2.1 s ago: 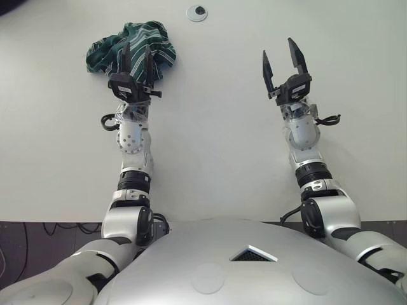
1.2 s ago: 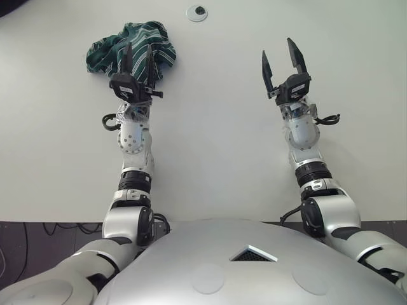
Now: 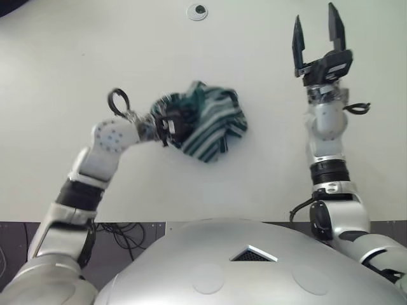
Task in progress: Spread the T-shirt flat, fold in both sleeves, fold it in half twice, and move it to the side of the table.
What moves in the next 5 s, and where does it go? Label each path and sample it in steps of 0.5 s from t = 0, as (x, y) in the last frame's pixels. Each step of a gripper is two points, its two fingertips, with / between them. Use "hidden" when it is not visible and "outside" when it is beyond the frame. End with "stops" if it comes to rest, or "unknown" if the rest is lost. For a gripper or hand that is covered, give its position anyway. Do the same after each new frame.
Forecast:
green striped T-shirt: (203, 121) (215, 151) (215, 151) (215, 151) (215, 151) (218, 147) (237, 130) (275, 123) (275, 126) stops
left gripper: (195, 114)/(196, 119) (185, 114)/(193, 131) (161, 100)/(174, 116) (151, 104)/(165, 117) (153, 106)/(166, 119) (156, 107)/(170, 121) (164, 112)/(177, 129) (179, 117)/(188, 137) (191, 111)/(198, 129) (195, 129)/(202, 147) (200, 141)/(205, 155)
right gripper: (330, 3)/(298, 15) (261, 74)/(249, 99) (250, 103)/(244, 121) (250, 108)/(243, 119) (245, 123)/(241, 132) (250, 117)/(249, 121) (272, 74)/(274, 82) (338, 57)/(339, 66) (337, 65)/(338, 75) stops

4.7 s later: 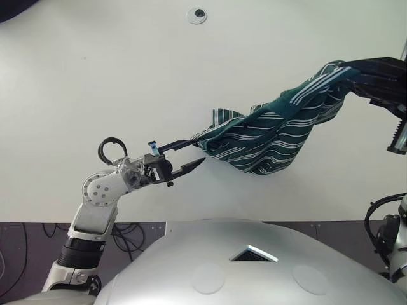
green striped T-shirt: (275, 126) (274, 126) (273, 127) (252, 51) (213, 12) (203, 13) (219, 29) (217, 160) (213, 95) (209, 36) (207, 17)
left gripper: (199, 140)/(206, 158) (201, 142)/(205, 153) (202, 145)/(203, 149) (168, 43)/(170, 48) outside outside (129, 10)/(130, 15) (169, 220)/(169, 224) outside outside outside
right gripper: (336, 64)/(338, 74) (335, 66)/(336, 76) (333, 69)/(334, 78) outside outside outside outside (275, 210)/(276, 214) outside outside outside

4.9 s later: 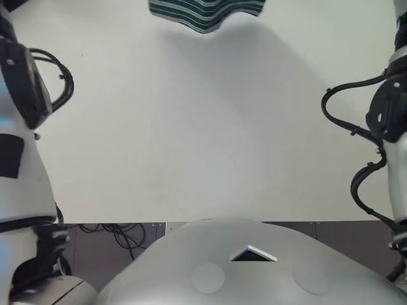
green striped T-shirt: (207, 6) (209, 59) (212, 112) (213, 126) (214, 129) (214, 129) (213, 129) (215, 129) (219, 128) stops
left gripper: outside outside (158, 187)/(158, 191) (140, 175)/(145, 181) (123, 163)/(131, 170) (130, 159)/(135, 163) (125, 155)/(127, 158) (152, 149)/(154, 152) (184, 149)/(186, 153) (171, 144)/(177, 152) (158, 152)/(165, 162)
right gripper: outside outside (272, 176)/(272, 180) (288, 168)/(286, 177) (301, 159)/(297, 173) (294, 152)/(289, 167) (291, 148)/(285, 163) (294, 138)/(288, 152) (313, 133)/(306, 141) (311, 135)/(306, 141) (308, 136)/(303, 141)

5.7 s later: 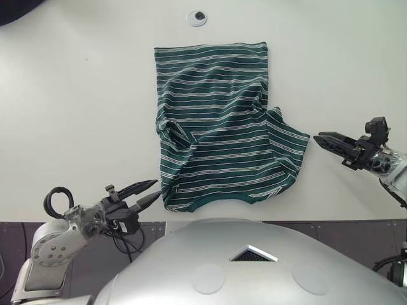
green striped T-shirt: (220, 128) (220, 128) (219, 128) (216, 127) (215, 127) (214, 126) (214, 126) (213, 126) (221, 139) (218, 127) (218, 112)
left gripper: (158, 180)/(162, 191) (157, 185)/(160, 196) (159, 185)/(162, 196) (160, 185)/(163, 195) (159, 187)/(162, 197) (162, 186)/(164, 199) (169, 185)/(171, 199) (175, 189)/(176, 195) (176, 206)/(176, 210) (177, 147)/(178, 151) (164, 94)/(165, 98)
right gripper: (318, 133)/(313, 137) (306, 140)/(300, 146) (293, 143)/(290, 146) (263, 142)/(261, 146) (264, 136)/(261, 142) (276, 152)/(273, 165) (279, 172)/(279, 191) (262, 180)/(263, 192) (272, 200)/(272, 205) (279, 135)/(279, 140) (266, 85)/(264, 91)

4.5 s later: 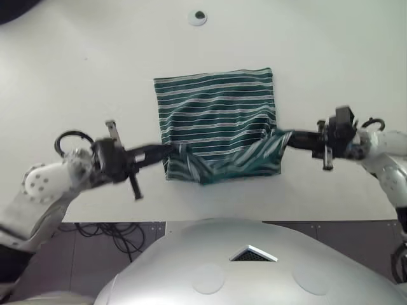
green striped T-shirt: (218, 127) (218, 112) (218, 105) (216, 108) (207, 116) (199, 112) (199, 112) (199, 112) (199, 112) (211, 147) (218, 166)
left gripper: (177, 147)/(178, 151) (164, 94)/(165, 98) (163, 75)/(166, 82) (177, 94)/(180, 104) (176, 68)/(178, 75) (169, 27)/(168, 36) (179, 95)/(179, 107) (188, 163)/(189, 178) (193, 160)/(195, 168) (188, 192)/(189, 197) (174, 190)/(176, 197)
right gripper: (279, 135)/(279, 140) (266, 85)/(264, 91) (262, 62)/(258, 69) (253, 86)/(252, 97) (232, 136)/(234, 147) (232, 91)/(228, 103) (239, 110)/(237, 126) (247, 130)/(247, 150) (243, 136)/(243, 145) (264, 178)/(266, 184) (271, 179)/(272, 187)

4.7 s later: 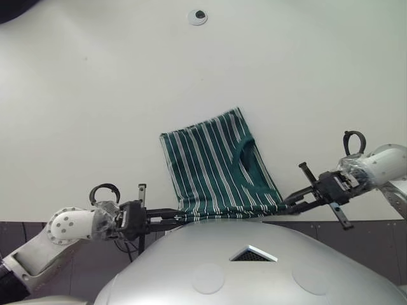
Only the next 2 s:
green striped T-shirt: (219, 170) (217, 164) (215, 158) (226, 128) (256, 64)
left gripper: (184, 213)/(184, 220) (168, 175)/(171, 182) (152, 138)/(157, 144) (134, 97)/(143, 101) (114, 51)/(125, 53)
right gripper: (280, 205)/(282, 211) (265, 162)/(265, 171) (249, 120)/(248, 131) (249, 85)/(244, 95) (270, 62)/(263, 67)

